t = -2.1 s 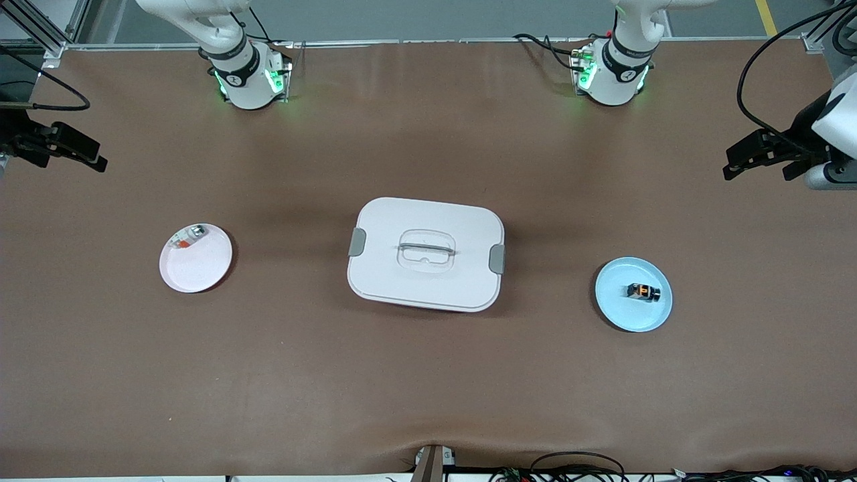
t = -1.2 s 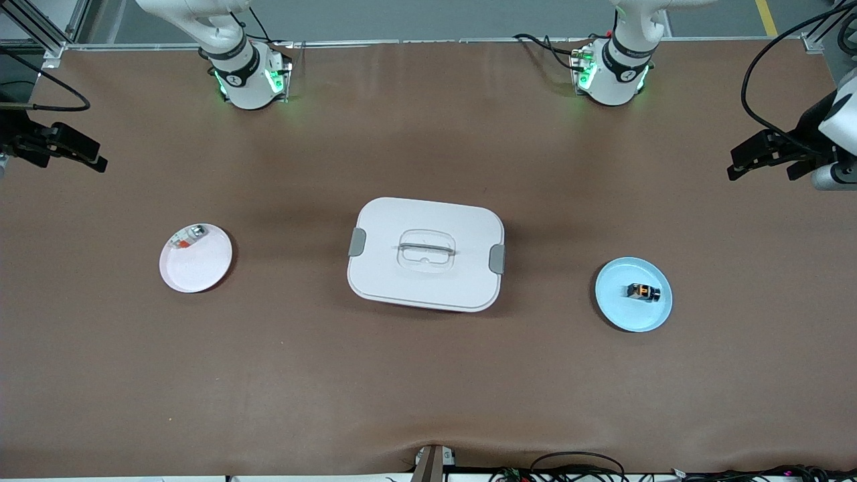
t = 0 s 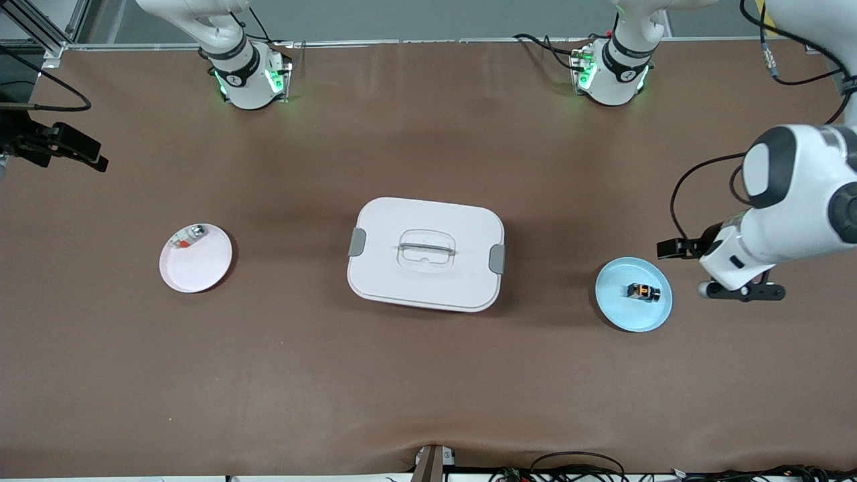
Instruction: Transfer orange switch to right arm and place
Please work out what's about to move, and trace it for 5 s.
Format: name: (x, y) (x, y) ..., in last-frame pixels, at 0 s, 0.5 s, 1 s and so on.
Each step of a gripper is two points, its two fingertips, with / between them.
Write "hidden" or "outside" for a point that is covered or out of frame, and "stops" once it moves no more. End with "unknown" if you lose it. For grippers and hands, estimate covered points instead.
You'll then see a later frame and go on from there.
orange and black switch: (644, 292) (644, 292) (644, 292) (644, 292) (644, 292) (644, 292) (644, 292) (645, 287) (657, 262) (678, 205) (662, 160)
robot's left gripper: (662, 255)/(705, 256) (647, 271)/(689, 276) (640, 278)/(679, 286) (637, 283)/(674, 292) (632, 286)/(669, 294) (629, 290)/(665, 298) (631, 292)/(658, 298) (636, 292)/(664, 298) (649, 266)/(679, 271) (668, 208)/(701, 213) (657, 163)/(689, 165)
robot's right gripper: (50, 162)/(104, 166) (51, 162)/(104, 166) (51, 162)/(104, 166) (51, 162)/(104, 166) (51, 162)/(104, 166) (51, 162)/(104, 166) (51, 162)/(104, 166) (51, 162)/(104, 166) (50, 162)/(103, 166) (49, 162)/(102, 166) (80, 183)/(131, 186)

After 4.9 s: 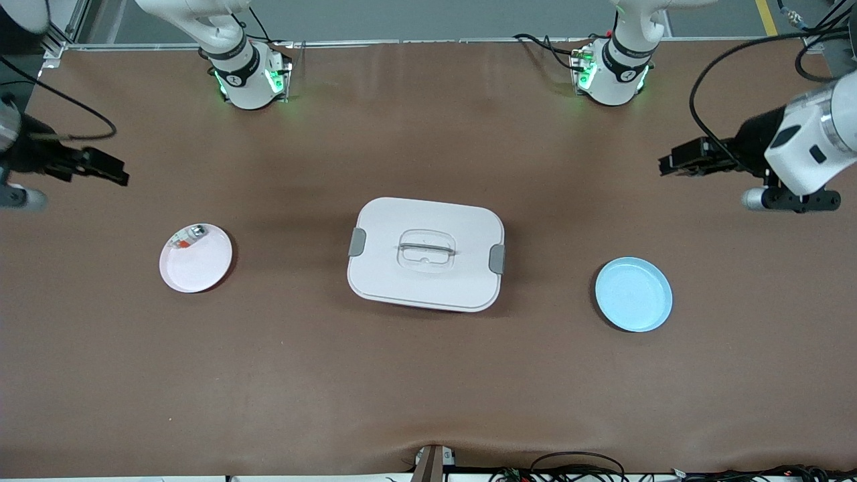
orange and black switch: (672, 165) (588, 122) (507, 109) (448, 118) (404, 137) (391, 142) stops
robot's left gripper: (663, 168)/(696, 170) (578, 128)/(611, 124) (499, 117)/(528, 101) (446, 128)/(459, 93) (391, 155)/(399, 118) stops
robot's right gripper: (73, 177)/(125, 180) (89, 198)/(140, 199) (150, 207)/(191, 202) (263, 205)/(300, 196) (313, 186)/(344, 172) (327, 159)/(359, 146) (351, 141)/(384, 132) (366, 139)/(401, 129) (369, 142)/(407, 128) (371, 144)/(411, 128) (376, 144)/(415, 127)

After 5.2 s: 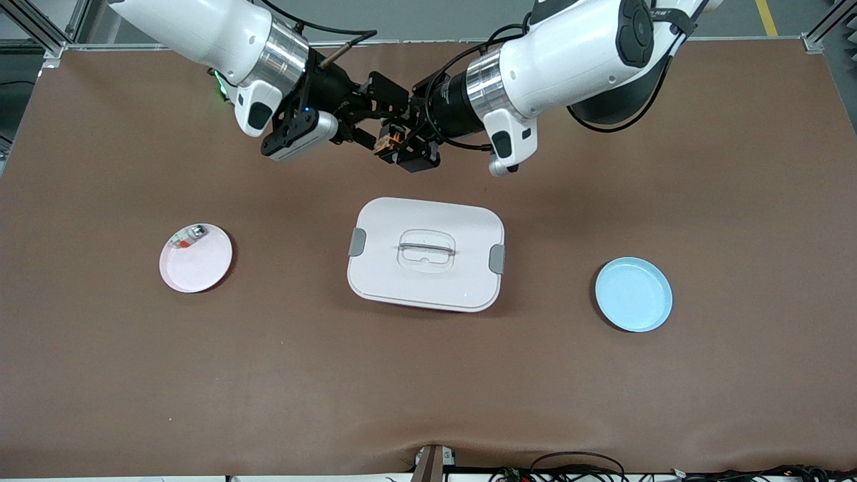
orange and black switch: (388, 141) (388, 141) (388, 141) (385, 145) (371, 163) (332, 195) (282, 221) (241, 237) (219, 249) (207, 252) (200, 253)
robot's left gripper: (386, 157)/(394, 120) (386, 158)/(394, 121) (386, 158)/(394, 121) (388, 162)/(398, 114) (391, 164)/(401, 114) (408, 185)/(416, 136) (438, 235)/(444, 190) (493, 250)/(506, 211) (543, 246)/(567, 220) (586, 242)/(617, 230) (645, 228)/(683, 227)
robot's right gripper: (378, 144)/(417, 126) (393, 147)/(412, 138) (393, 148)/(412, 139) (393, 152)/(411, 144) (384, 167)/(402, 157) (330, 197)/(348, 185) (279, 226)/(294, 210) (238, 241)/(248, 224) (216, 259)/(221, 243) (203, 261)/(208, 244) (195, 264)/(200, 248)

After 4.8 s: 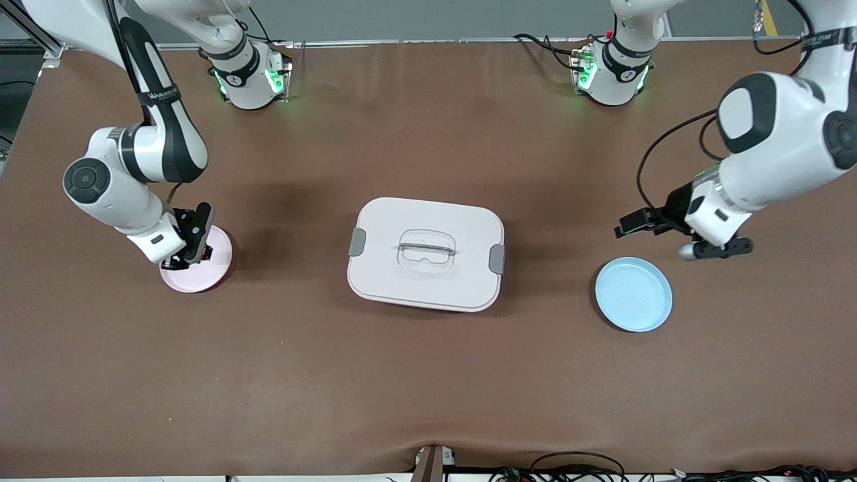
robot's left gripper: (620, 234)/(655, 231) (677, 199)/(722, 197) (732, 191)/(781, 188) (733, 199)/(781, 196) (719, 200)/(769, 198) (718, 200)/(767, 198) (716, 199)/(766, 198) (718, 198)/(769, 197) (734, 180)/(789, 179) stops
robot's right gripper: (194, 261)/(199, 245) (196, 266)/(201, 251) (197, 265)/(200, 250) (201, 264)/(203, 250) (200, 268)/(204, 250) (196, 278)/(202, 246) (190, 274)/(198, 239) (159, 256)/(175, 220) (121, 241)/(151, 211) (88, 219)/(132, 204) (50, 212)/(102, 201)

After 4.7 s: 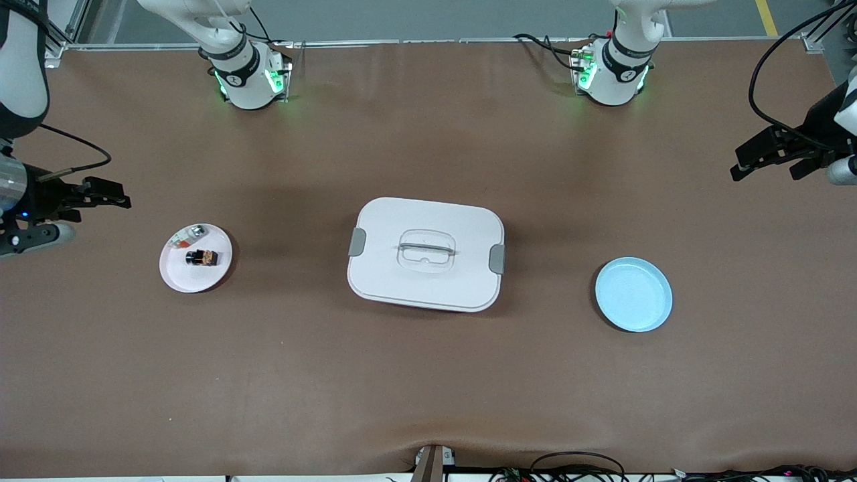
robot's right gripper: (81, 216)/(127, 203) (41, 209)/(94, 202) (29, 207)/(83, 208) (24, 201)/(78, 203) (32, 200)/(85, 200) (36, 184)/(87, 188) (45, 168)/(95, 172) (51, 157)/(99, 161) (56, 151)/(104, 155) (54, 154)/(109, 157) (45, 155)/(98, 159)

